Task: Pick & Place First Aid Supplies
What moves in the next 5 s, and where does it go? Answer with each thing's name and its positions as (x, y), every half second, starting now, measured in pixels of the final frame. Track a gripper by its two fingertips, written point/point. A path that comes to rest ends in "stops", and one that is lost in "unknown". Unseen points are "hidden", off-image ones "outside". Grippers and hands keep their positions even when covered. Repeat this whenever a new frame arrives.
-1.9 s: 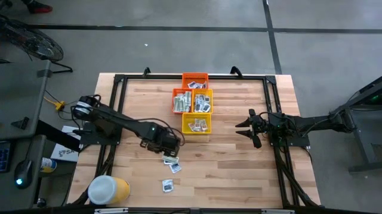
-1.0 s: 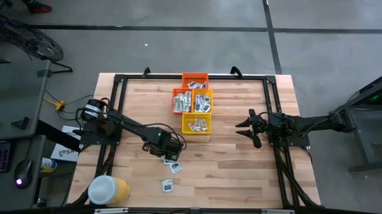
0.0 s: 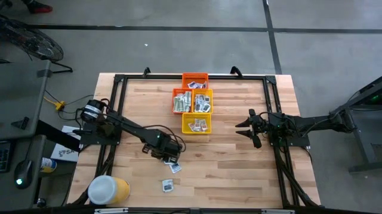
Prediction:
long green-white bandage packet: (170, 159) (170, 159) (173, 157) (180, 142) (183, 117) (181, 106) (179, 95) (179, 97) (181, 99) (184, 98) (187, 97)
robot's left gripper: (162, 158)/(165, 159) (164, 159)/(164, 159) (167, 156)/(167, 156) (174, 141)/(174, 141) (177, 116)/(177, 116) (173, 98)/(173, 98) (173, 91)/(173, 91) (175, 93)/(175, 93) (179, 93)/(179, 93) (182, 92)/(182, 92) (175, 91)/(176, 95)

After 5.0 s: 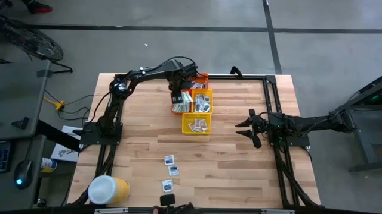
white and blue square packet: (169, 160) (169, 160) (169, 160) (169, 160) (169, 160) hidden hidden hidden hidden (183, 158) (192, 129)
robot's left gripper: (175, 91)/(176, 95) (168, 89)/(170, 93) (162, 95)/(165, 99) (156, 127)/(160, 131) (165, 150)/(167, 155) (167, 154)/(168, 159) (167, 154)/(168, 159) (166, 156)/(167, 160) (166, 158)/(166, 159) (176, 156)/(176, 156) (189, 127)/(189, 127)

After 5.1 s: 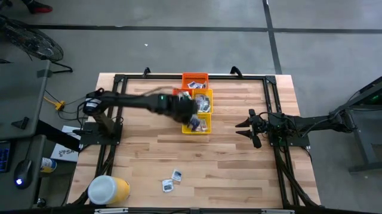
white and blue square packet: (195, 121) (191, 87) (190, 73) (191, 77) (192, 81) (192, 83) stops
robot's left gripper: (189, 119)/(189, 119) (188, 85)/(188, 85) (187, 71)/(187, 71) (186, 75)/(186, 75) (187, 80)/(187, 80) (186, 79)/(189, 81) (179, 87)/(180, 88) (174, 113)/(175, 113) (178, 142)/(178, 142) (184, 152)/(182, 158) (182, 168)/(177, 173)

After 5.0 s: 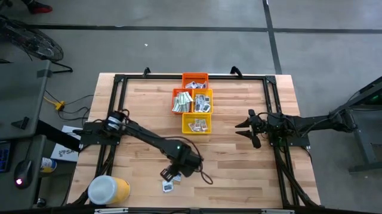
white and blue square packet: (177, 176) (177, 176) (177, 176) (180, 174) (204, 149) (217, 117) (214, 98) (206, 91) (199, 85) (195, 83) (194, 83)
robot's left gripper: (182, 168)/(177, 173) (184, 172)/(179, 177) (184, 172)/(180, 176) (183, 173)/(183, 173) (205, 152)/(205, 152) (219, 109)/(219, 109) (212, 84)/(212, 84) (198, 68)/(198, 68) (193, 75)/(193, 75) (193, 79)/(194, 80) (193, 80)/(198, 82)

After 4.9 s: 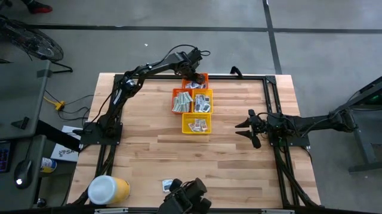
robot's left gripper: (192, 80)/(197, 81) (191, 77)/(195, 78) (182, 85)/(183, 86) (189, 109)/(189, 110) (189, 136)/(190, 137) (182, 158)/(185, 166) (174, 170)/(176, 178) (170, 177)/(170, 184) (171, 176)/(172, 183) (172, 179)/(172, 181) (174, 179)/(174, 180)

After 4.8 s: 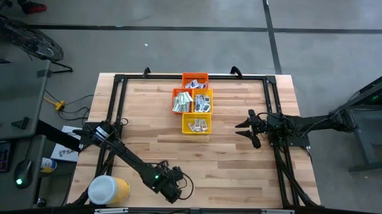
white and teal square packet: hidden hidden hidden (210, 105) (204, 99) (202, 102) stops
robot's left gripper: (172, 180)/(172, 181) (182, 174)/(182, 174) (204, 142)/(204, 142) (208, 103)/(208, 103) (206, 94)/(206, 94) (205, 96)/(205, 96) (204, 95)/(207, 97) (212, 90)/(214, 93) (206, 92)/(206, 92) (211, 98)/(211, 98) (197, 114)/(197, 114)

